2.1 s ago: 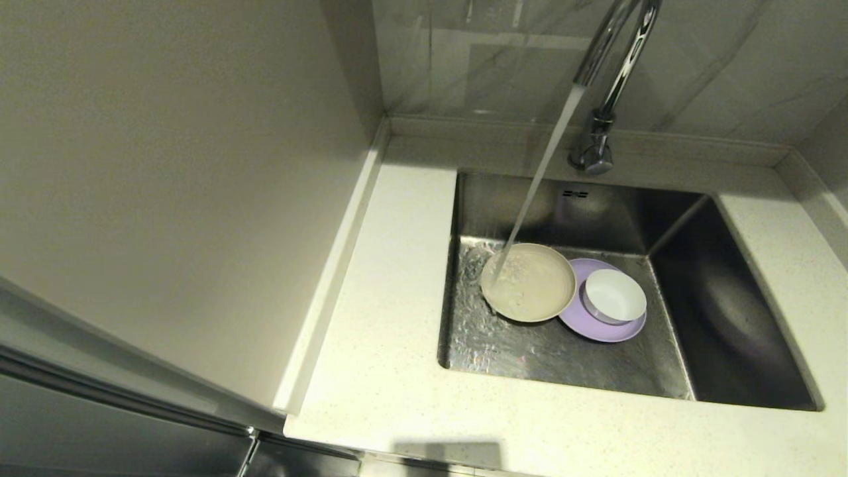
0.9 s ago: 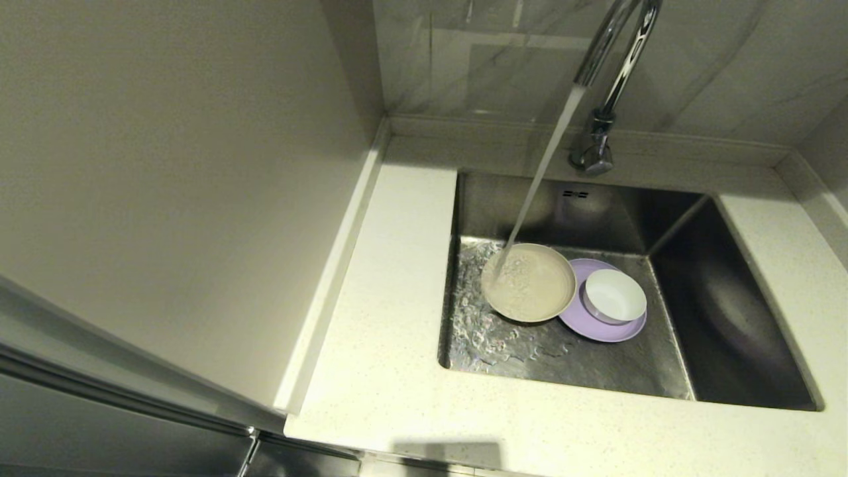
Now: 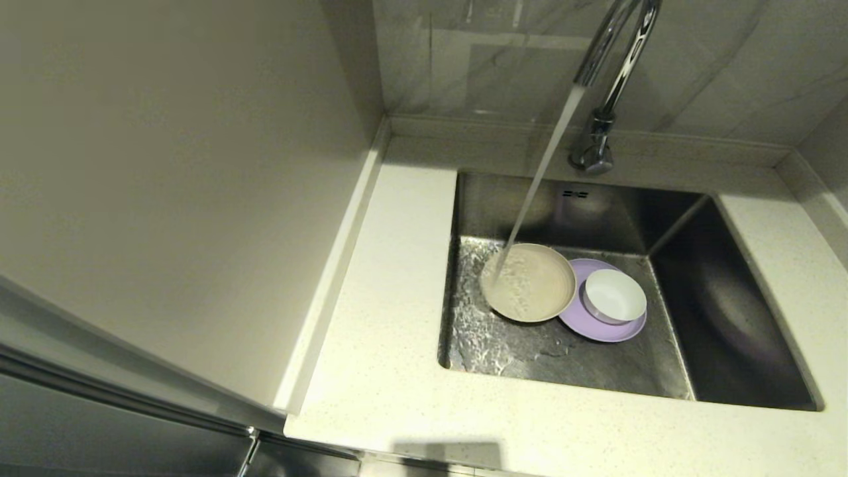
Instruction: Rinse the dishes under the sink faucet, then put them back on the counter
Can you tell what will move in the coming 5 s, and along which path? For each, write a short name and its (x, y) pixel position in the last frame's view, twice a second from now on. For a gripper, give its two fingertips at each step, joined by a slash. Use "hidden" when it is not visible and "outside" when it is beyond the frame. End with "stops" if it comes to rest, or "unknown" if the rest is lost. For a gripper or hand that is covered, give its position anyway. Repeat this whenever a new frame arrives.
robot's right gripper: outside outside outside outside outside outside outside (674, 116)/(674, 117) (617, 129)/(617, 130) (601, 149)/(601, 151) (597, 146)/(597, 147)

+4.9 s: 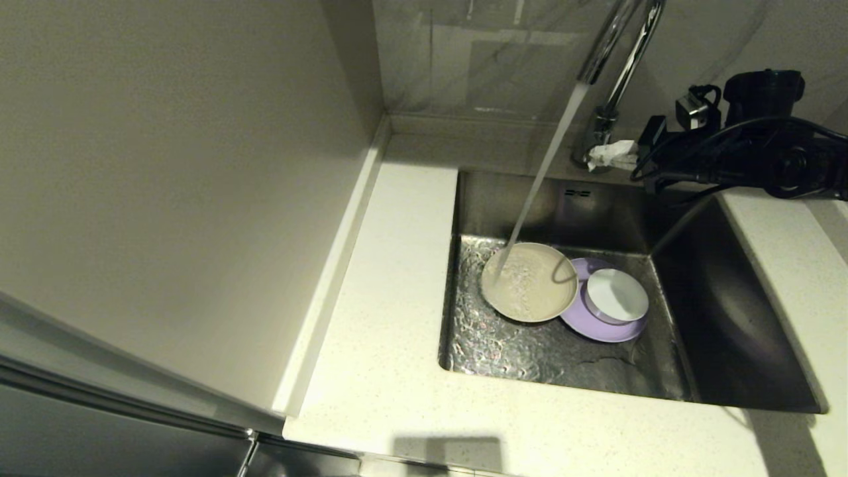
robot's right gripper: (597, 151)/(597, 152) (599, 121)/(599, 122) (594, 126)/(594, 126) (599, 129)/(599, 130) (601, 120)/(602, 121) (609, 115)/(609, 116) (644, 125)/(644, 126) (680, 228)/(681, 229) (731, 264)/(733, 264) (690, 281)/(691, 281) (650, 294)/(658, 289)

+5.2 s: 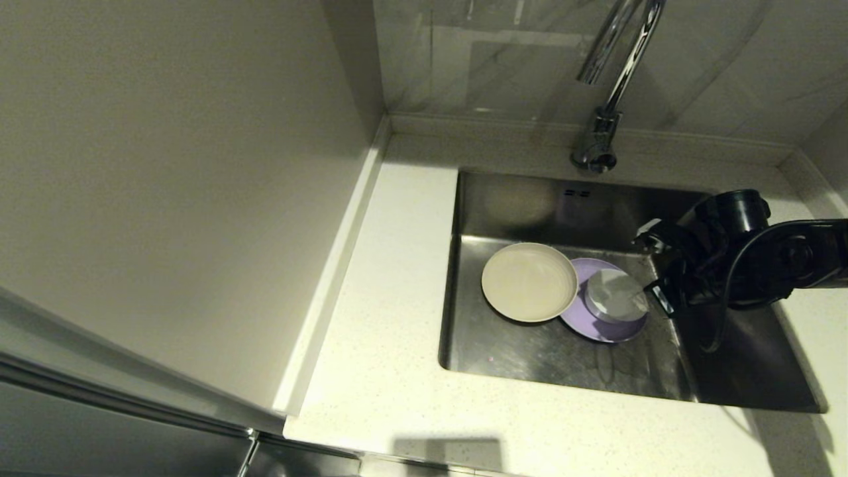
white bowl: (615, 297) (615, 297) (615, 297) (615, 297) (616, 296) (625, 289) (633, 281) (637, 267) (621, 227) (607, 228) (648, 231)
robot's right gripper: (635, 298)/(654, 286) (604, 310)/(631, 286) (585, 317)/(614, 290) (581, 314)/(612, 287) (580, 315)/(612, 288) (591, 313)/(608, 299) (607, 294)/(608, 294) (620, 265)/(621, 264) (621, 217)/(622, 217) (616, 152)/(616, 153) (630, 185)/(630, 187)

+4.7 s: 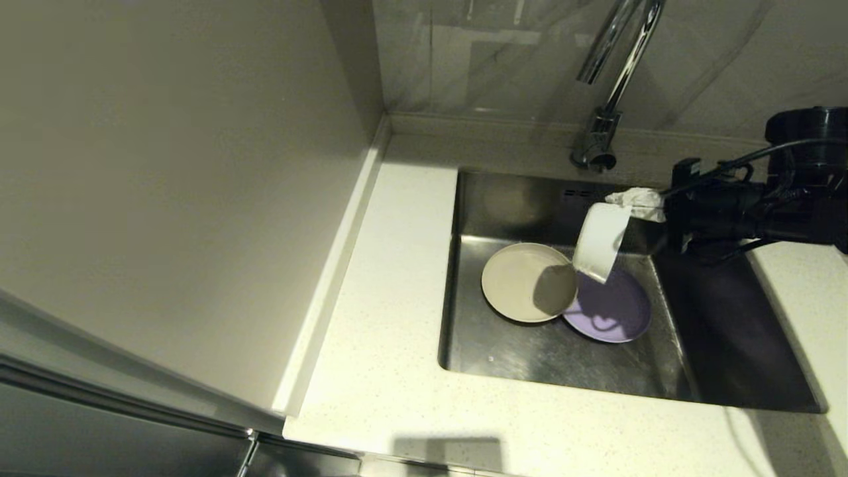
white bowl: (600, 241) (690, 223) (780, 204) (790, 199) (788, 197) (789, 202) (791, 210) (794, 215) stops
robot's right gripper: (611, 198)/(611, 199) (649, 229)/(650, 230) (745, 214)/(747, 214) (743, 190)/(744, 190) (753, 188)/(755, 187) (759, 201)/(760, 200) (757, 214)/(763, 212) (752, 218)/(795, 203) (734, 188)/(792, 168) (650, 228)/(704, 219) (617, 286)/(669, 276)

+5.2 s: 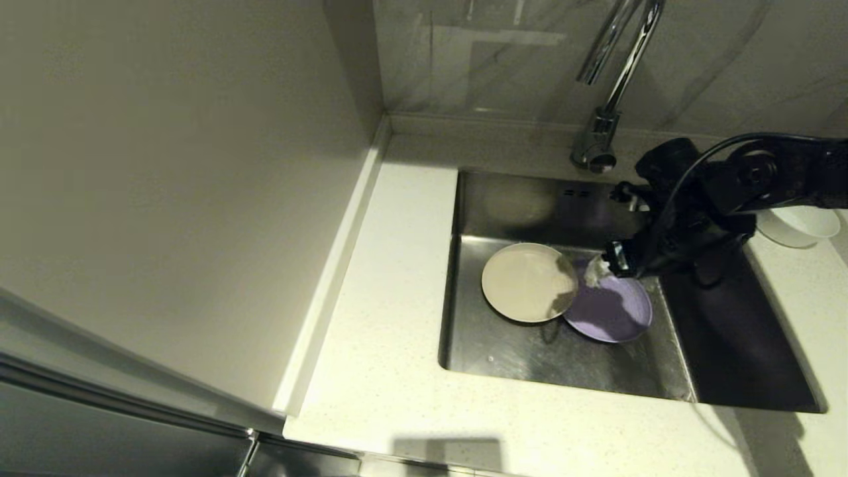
beige plate: (529, 282) (529, 282) (529, 282) (530, 283) (531, 283) (556, 273) (590, 258) (660, 200) (744, 125) (808, 73) (823, 43)
robot's right gripper: (591, 277)/(643, 274) (550, 274)/(596, 275) (546, 290)/(590, 291) (548, 294)/(582, 295) (570, 290)/(571, 290) (594, 269)/(595, 269) (634, 249)/(636, 249) (702, 228)/(704, 228) (823, 131)/(825, 131) outside outside

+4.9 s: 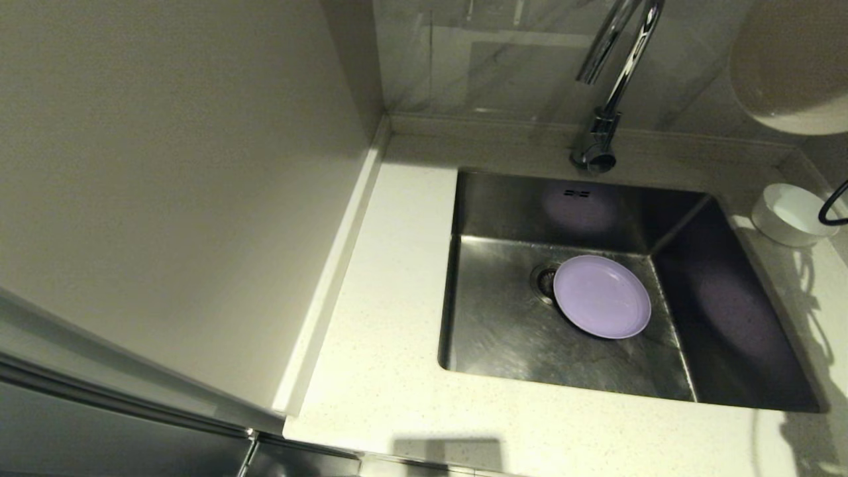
beige plate: (819, 50) (835, 21) (814, 98) (821, 77) (839, 26) (816, 94) (791, 193) (805, 285) (824, 316) (833, 313) (833, 309)

